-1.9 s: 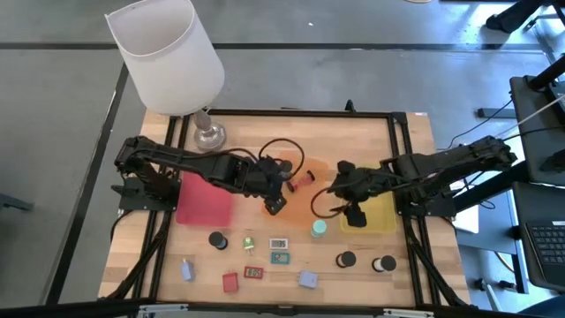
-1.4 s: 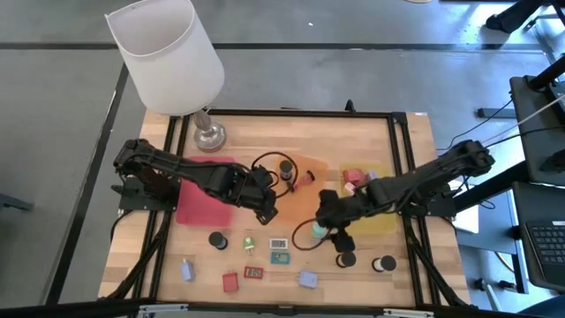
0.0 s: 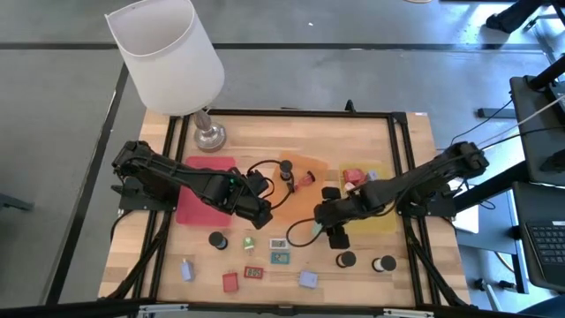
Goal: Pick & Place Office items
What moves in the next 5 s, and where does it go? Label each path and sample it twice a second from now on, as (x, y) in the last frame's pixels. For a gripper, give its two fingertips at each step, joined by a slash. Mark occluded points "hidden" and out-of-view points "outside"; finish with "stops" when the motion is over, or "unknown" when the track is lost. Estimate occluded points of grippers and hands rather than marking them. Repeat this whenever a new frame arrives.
teal-capped bottle: (318, 228) (311, 201) (308, 185) stops
brown bottle with black cap: (345, 260) (345, 260) (345, 260) (345, 260) (345, 260) (345, 260) (345, 260) (345, 260) (341, 251) (336, 241) (335, 238)
robot's right gripper: (321, 231)/(319, 219) (310, 200)/(313, 190) (307, 188)/(312, 179) (307, 184)/(313, 174) (311, 184)/(319, 171) (342, 238)/(345, 223) (349, 265)/(349, 245) (347, 265)/(346, 243) (349, 272)/(345, 249) (340, 266)/(347, 247) (328, 258)/(343, 248)

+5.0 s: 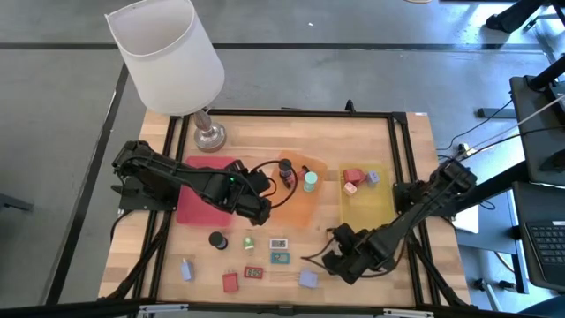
brown bottle with black cap: (335, 238) (332, 233) (332, 233) (322, 234) (306, 232) (297, 228) (293, 228) (289, 227) (289, 227) (294, 222) (298, 219)
robot's left gripper: (255, 181)/(264, 196) (256, 181)/(262, 197) (256, 179)/(263, 195) (258, 180)/(262, 197) (284, 196)/(279, 213) (287, 206)/(280, 224) (287, 210)/(280, 227) (288, 207)/(282, 225) (287, 209)/(283, 223) (288, 208)/(284, 222) (286, 202)/(283, 216)
robot's right gripper: (328, 258)/(343, 248) (329, 253)/(345, 248) (330, 249)/(343, 246) (326, 254)/(335, 248) (312, 252)/(318, 242) (309, 248)/(315, 237) (303, 240)/(309, 229) (297, 239)/(303, 228) (297, 239)/(302, 227) (297, 242)/(303, 228) (316, 231)/(323, 214)

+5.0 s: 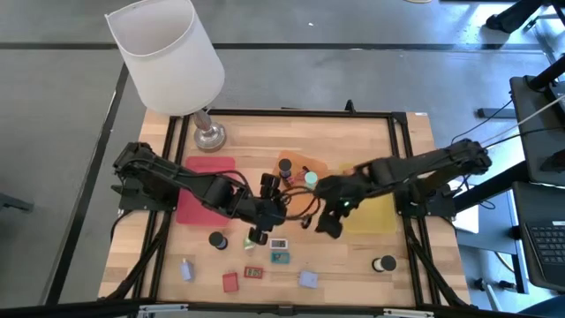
brown bottle with black cap: (298, 219) (293, 206) (284, 194) (276, 191) (272, 196) (269, 201) stops
robot's left gripper: (286, 202)/(283, 216) (280, 190)/(283, 203) (269, 197)/(276, 206) (262, 194)/(270, 202) (260, 200)/(268, 209) stops
robot's right gripper: (316, 231)/(323, 214) (352, 203)/(360, 186) (369, 197)/(376, 178) (369, 192)/(374, 171) (368, 186)/(374, 165) (363, 183)/(370, 162) (355, 184)/(361, 162) stops

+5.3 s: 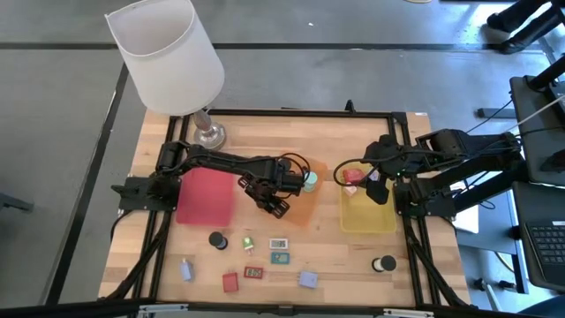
robot's left gripper: (257, 200)/(267, 208) (256, 199)/(268, 209) (259, 196)/(273, 209) (257, 191)/(265, 210) (249, 205)/(257, 225) (251, 201)/(259, 221) (245, 201)/(251, 221) (252, 214)/(258, 232) (262, 211)/(268, 230) (243, 220)/(252, 238) (212, 223)/(230, 236)

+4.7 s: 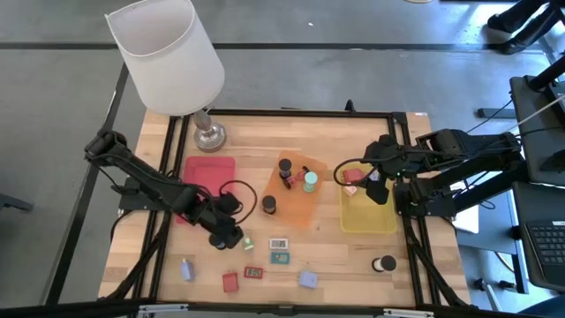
blue bottle with black cap: (218, 240) hidden hidden hidden hidden hidden hidden (268, 189) (286, 186) hidden hidden
robot's left gripper: (227, 221)/(241, 236) (210, 226)/(228, 240) (208, 232)/(226, 247) (209, 233)/(227, 246) (212, 235)/(225, 244) (214, 235)/(223, 242) (233, 211)/(242, 220) (263, 178)/(273, 186) (277, 183)/(286, 190) (273, 184)/(282, 191) (271, 182)/(280, 189)

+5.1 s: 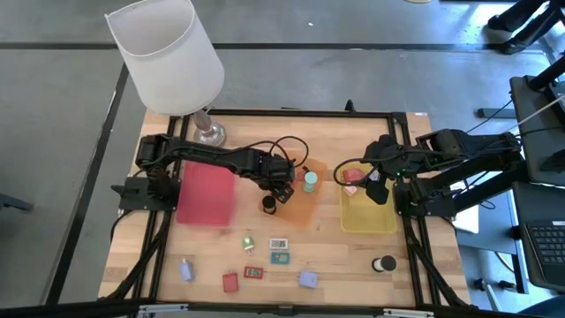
robot's left gripper: (271, 182)/(280, 189) (270, 181)/(280, 189) (276, 177)/(289, 187) (295, 169)/(306, 183) (300, 175)/(310, 191) (299, 182)/(309, 199) (298, 185)/(309, 201) (276, 189)/(287, 206) (253, 183)/(263, 202) (245, 187)/(255, 206) (245, 184)/(256, 202)
robot's right gripper: (354, 183)/(360, 162) (354, 183)/(360, 162) (354, 183)/(360, 162) (354, 183)/(360, 162) (348, 181)/(355, 162) (334, 165)/(344, 152) (329, 179)/(338, 164) (335, 237)/(334, 214) (311, 275)/(308, 251) (307, 290)/(304, 265) (303, 286)/(304, 263)

